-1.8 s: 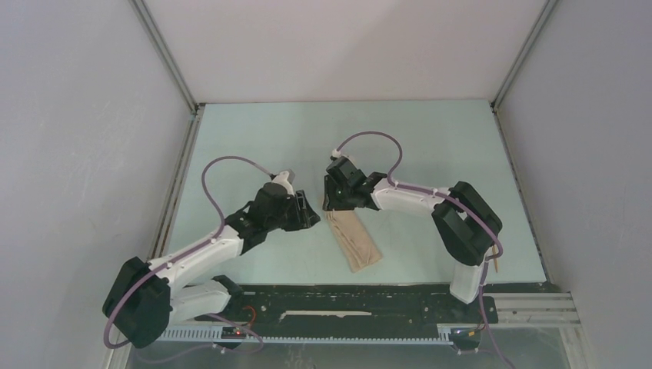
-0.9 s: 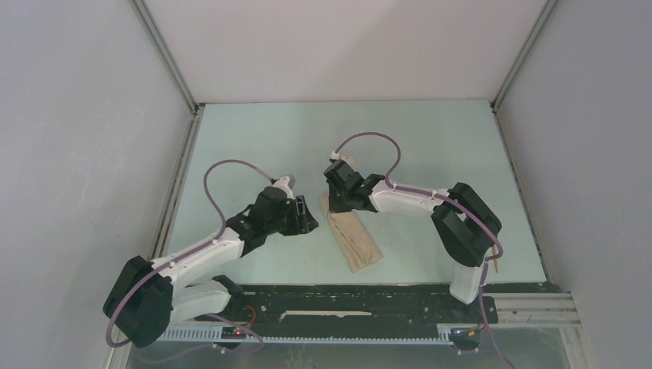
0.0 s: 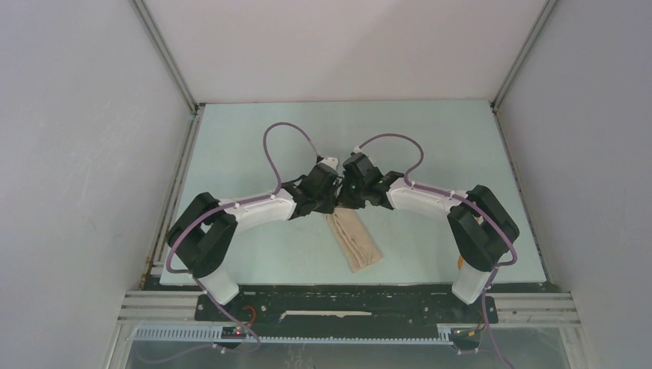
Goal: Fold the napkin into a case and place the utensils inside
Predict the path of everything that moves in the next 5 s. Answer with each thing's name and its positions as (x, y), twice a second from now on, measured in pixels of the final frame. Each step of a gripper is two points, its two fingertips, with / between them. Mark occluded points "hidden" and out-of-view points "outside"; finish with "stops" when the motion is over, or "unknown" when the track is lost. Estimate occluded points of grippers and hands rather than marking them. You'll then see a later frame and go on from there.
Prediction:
robot's left gripper: (326, 203)/(333, 205) (325, 205)/(328, 205) (327, 203)/(327, 203) (324, 209)/(324, 209) (324, 208)/(324, 208) (326, 207)/(326, 207) (323, 207)/(323, 207) (322, 208)/(322, 208) (319, 211)/(319, 211) stops
robot's right gripper: (336, 205)/(336, 205) (336, 206)/(336, 206) (334, 208)/(334, 208) (328, 210)/(328, 210) (327, 204)/(331, 206) (329, 203)/(329, 203) (331, 208)/(331, 208) (322, 213)/(322, 213) (320, 209)/(325, 210) (322, 208)/(322, 208) (312, 215)/(312, 215)

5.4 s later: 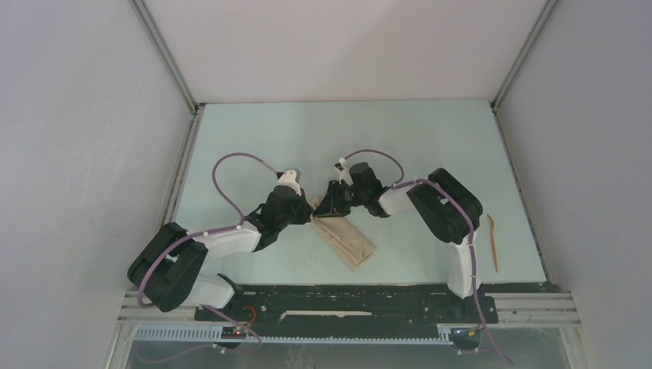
robot's left gripper: (312, 209)/(312, 209) (311, 213)/(311, 213) (310, 211)/(310, 211) (307, 208)/(307, 208) (307, 209)/(307, 209) (306, 210)/(306, 210) (304, 212)/(304, 212) (302, 213)/(302, 213) (299, 211)/(299, 211) stops
robot's right gripper: (313, 214)/(316, 215) (316, 211)/(319, 212) (311, 212)/(311, 212) (306, 213)/(310, 214) (314, 216)/(314, 216) (309, 215)/(310, 215) (311, 211)/(311, 211) (300, 213)/(300, 213) (295, 213)/(297, 213) (305, 215)/(306, 216) (294, 218)/(294, 218)

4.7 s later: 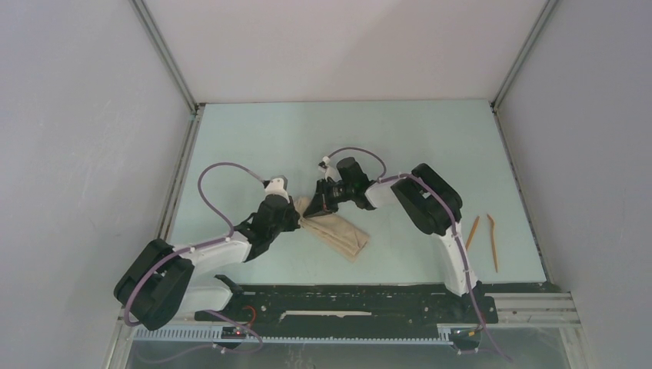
robot's left gripper: (298, 214)/(298, 214) (297, 211)/(297, 211) (278, 206)/(282, 204) (296, 210)/(296, 210) stops
robot's right gripper: (303, 216)/(303, 216) (295, 218)/(295, 218) (296, 218)/(296, 218) (297, 217)/(297, 217) (315, 217)/(320, 216) (322, 238)/(329, 229) (326, 234)/(332, 225) (327, 235)/(331, 231) (326, 233)/(326, 233) (323, 241)/(323, 241) (314, 251)/(323, 242)

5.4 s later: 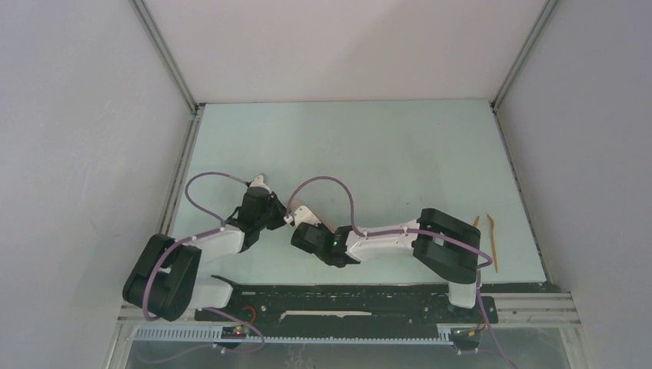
beige folded napkin: (321, 232) (319, 234) (335, 229) (355, 219) (356, 219) (356, 219) (356, 220) (368, 214) (368, 213) (361, 201) (355, 194)
robot's left gripper: (291, 214)/(291, 214) (264, 198)/(275, 193) (273, 208)/(284, 204) (312, 214)/(321, 211) (341, 192)/(346, 189) (338, 191)/(345, 188) (328, 189)/(337, 186) (308, 187)/(319, 187) (308, 198)/(319, 198) stops
robot's right gripper: (324, 240)/(324, 240) (320, 241)/(320, 241) (341, 231)/(341, 231) (367, 216)/(374, 221) (359, 233)/(369, 233) (361, 238)/(375, 236) (352, 249)/(365, 249) (386, 212)/(404, 215) (396, 228)/(413, 238) (398, 221)/(406, 226) (376, 142)/(396, 142)

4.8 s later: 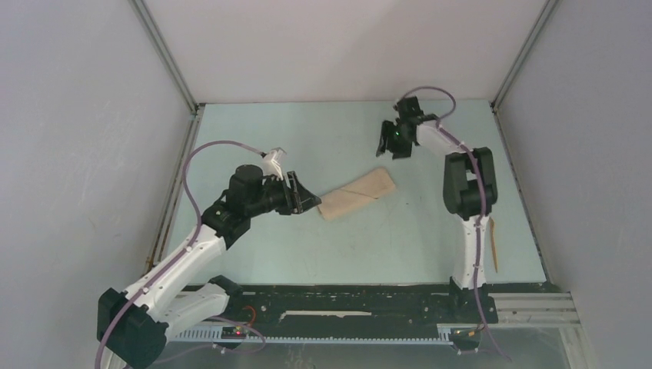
beige folded napkin: (356, 194) (354, 194) (363, 200) (381, 211) (393, 218) (396, 219) (411, 225) (426, 228) (433, 230) stops
robot's left gripper: (310, 200)/(320, 200) (275, 195)/(287, 195) (268, 200)/(281, 199) (269, 201)/(282, 201) (272, 202)/(285, 203) stops
robot's right gripper: (378, 155)/(392, 158) (319, 162)/(340, 163) (306, 197)/(325, 196) (368, 255)/(390, 251) (383, 218)/(403, 213) (379, 225)/(389, 220) (397, 229)/(399, 228) (418, 233)/(420, 233) (424, 237)/(433, 236) (411, 214)/(421, 215) (419, 235)/(419, 235)

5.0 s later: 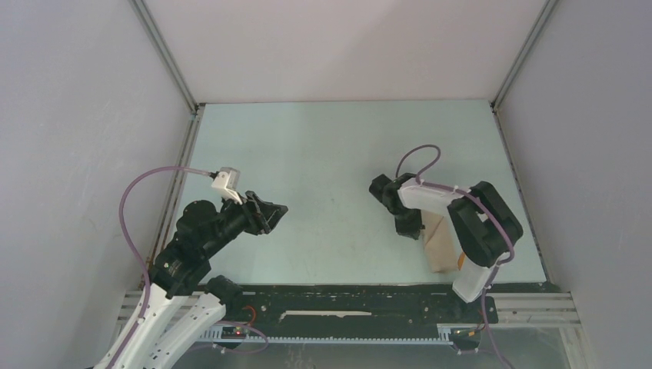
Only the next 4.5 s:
robot's left gripper: (274, 204)/(287, 206) (275, 204)/(287, 206) (275, 204)/(287, 206) (277, 203)/(290, 205) (295, 204)/(308, 206) (299, 200)/(314, 200) (299, 197)/(314, 203) (292, 202)/(312, 219) (287, 203)/(311, 221) (286, 203)/(310, 221)
robot's right gripper: (418, 236)/(418, 236) (426, 227)/(426, 227) (422, 234)/(422, 234) (434, 225)/(438, 225) (469, 196)/(483, 205) (434, 176)/(450, 182) (462, 189)/(480, 204) (468, 223)/(482, 238) (495, 212)/(514, 221) (491, 217)/(501, 220)

